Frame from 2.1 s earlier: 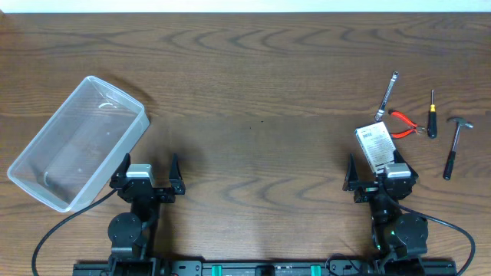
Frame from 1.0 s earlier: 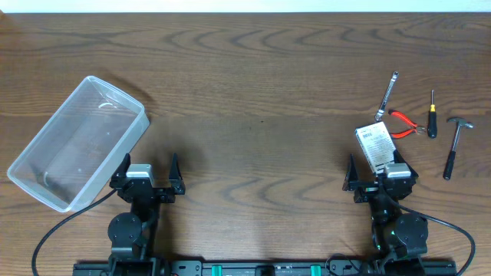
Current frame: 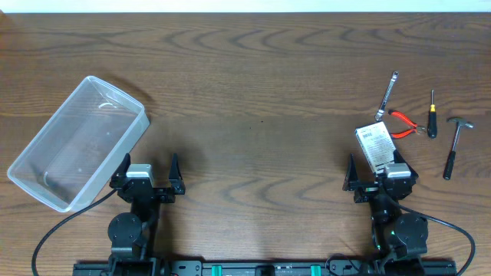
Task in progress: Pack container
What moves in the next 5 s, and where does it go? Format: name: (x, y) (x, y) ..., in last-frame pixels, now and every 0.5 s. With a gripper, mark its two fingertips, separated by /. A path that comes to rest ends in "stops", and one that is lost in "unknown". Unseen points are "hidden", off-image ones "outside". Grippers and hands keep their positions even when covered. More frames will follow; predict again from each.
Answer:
clear plastic container: (78, 143) (78, 143) (78, 143) (78, 143) (78, 143) (89, 139) (127, 132) (184, 126) (191, 125) (201, 122) (213, 119)
robot's left gripper: (132, 157)/(173, 157) (132, 157)/(173, 157) (120, 139)/(164, 136) (92, 118)/(140, 107) (57, 87)/(76, 75) (120, 108)/(121, 107) (213, 125)/(215, 125) (238, 135)/(240, 136) (109, 86)/(110, 86) (100, 158)/(101, 157) (146, 134)/(147, 133)
robot's right gripper: (351, 154)/(393, 151) (350, 155)/(392, 151) (340, 154)/(378, 147) (329, 149)/(367, 140) (350, 139)/(356, 138) (350, 141)/(357, 139) (349, 135)/(356, 133) stops

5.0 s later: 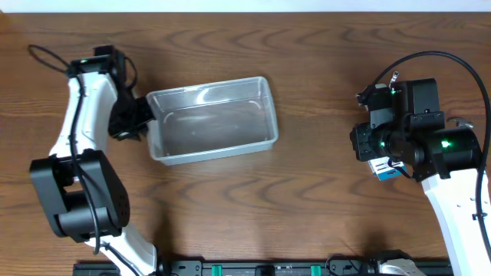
clear plastic container: (213, 120) (227, 117) (236, 117) stops
robot's left gripper: (144, 135)/(145, 135) (158, 114)/(158, 114) (142, 116)/(161, 110) (89, 100)/(133, 84) (81, 91)/(126, 74) (80, 88)/(125, 71) (81, 90)/(126, 73) stops
robot's right gripper: (351, 136)/(359, 134) (351, 135)/(359, 133) (344, 135)/(386, 127) (418, 150)/(468, 164) (398, 166)/(444, 180) (380, 145)/(417, 144) (368, 151)/(399, 141) (367, 152)/(398, 142) (359, 157)/(389, 145) (361, 154)/(390, 142) (361, 150)/(390, 138)

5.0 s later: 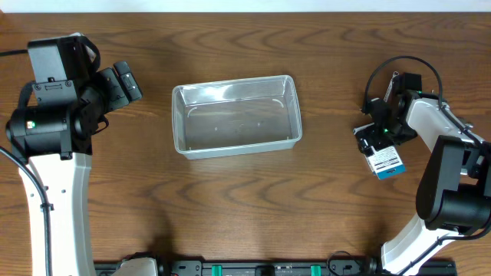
white and blue package: (379, 151) (380, 150) (379, 149) (351, 110) (307, 91) (266, 121) (250, 131) stops
robot's left gripper: (82, 93)/(127, 76) (82, 93)/(127, 76) (82, 93)/(127, 76) (82, 93)/(127, 76) (83, 98)/(128, 81) (83, 99)/(128, 82) (83, 99)/(128, 82) (83, 99)/(129, 83) (83, 100)/(129, 84) stops
robot's right gripper: (361, 150)/(390, 138) (362, 149)/(387, 139) (363, 147)/(385, 140) (348, 113)/(372, 104) (240, 84)/(255, 59) (235, 139)/(245, 118) (243, 132)/(259, 102) (299, 77)/(336, 62) (380, 81)/(413, 100) (372, 101)/(403, 118) (372, 102)/(398, 116)

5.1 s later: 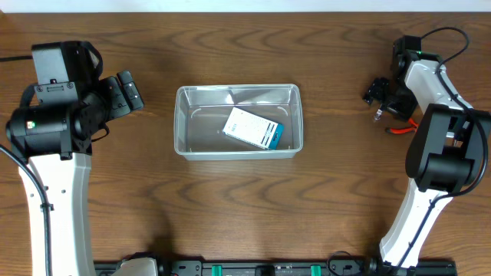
small silver wrench: (387, 96) (387, 96) (385, 97) (386, 98) (305, 41) (240, 100) (248, 119) (249, 123) stops
robot's right gripper: (371, 103)/(396, 117) (374, 104)/(387, 112) (378, 107)/(383, 110) (379, 111)/(380, 111) (306, 71)/(307, 71) (261, 114)/(261, 113) (261, 129)/(273, 99) (389, 56)/(431, 72) (412, 105)/(432, 136) (401, 115)/(416, 145) (398, 125)/(410, 154)

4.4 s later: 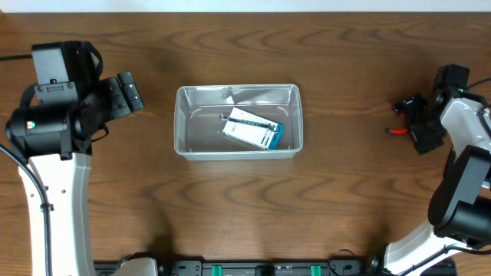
red-handled pliers: (405, 123) (405, 123) (406, 124) (408, 129) (413, 131) (356, 94) (292, 65) (257, 111) (241, 136) stops
robot's right gripper: (401, 114)/(416, 144) (399, 123)/(411, 152) (400, 129)/(410, 153) (405, 138)/(409, 147) (406, 141)/(407, 143) (381, 104)/(383, 105) (285, 77)/(287, 75) (254, 118)/(255, 115) (253, 127)/(262, 97) (379, 43)/(425, 32) (424, 92)/(464, 88)

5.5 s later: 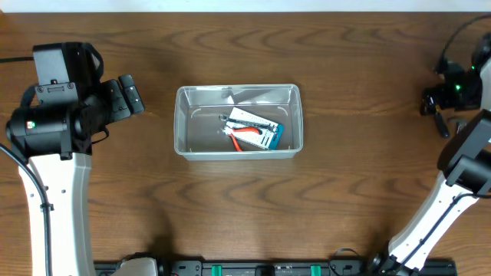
black and yellow screwdriver: (438, 115) (438, 115) (437, 115) (437, 115) (435, 115) (432, 116) (425, 114) (370, 74) (278, 57) (220, 111) (227, 123)
robot's left gripper: (85, 107)/(131, 92) (85, 107)/(131, 92) (85, 107)/(131, 92) (85, 107)/(131, 92) (85, 107)/(131, 92) (85, 107)/(131, 92) (85, 107)/(131, 92) (40, 126)/(83, 99) (30, 134)/(71, 104) stops
robot's right gripper: (423, 113)/(458, 109) (425, 116)/(459, 113) (417, 111)/(449, 106) (411, 118)/(443, 113) (420, 121)/(440, 117) (425, 121)/(436, 119) (427, 120)/(432, 120) (383, 80)/(387, 78) (251, 79)/(253, 75) (230, 128)/(231, 113) (244, 97)/(251, 79)

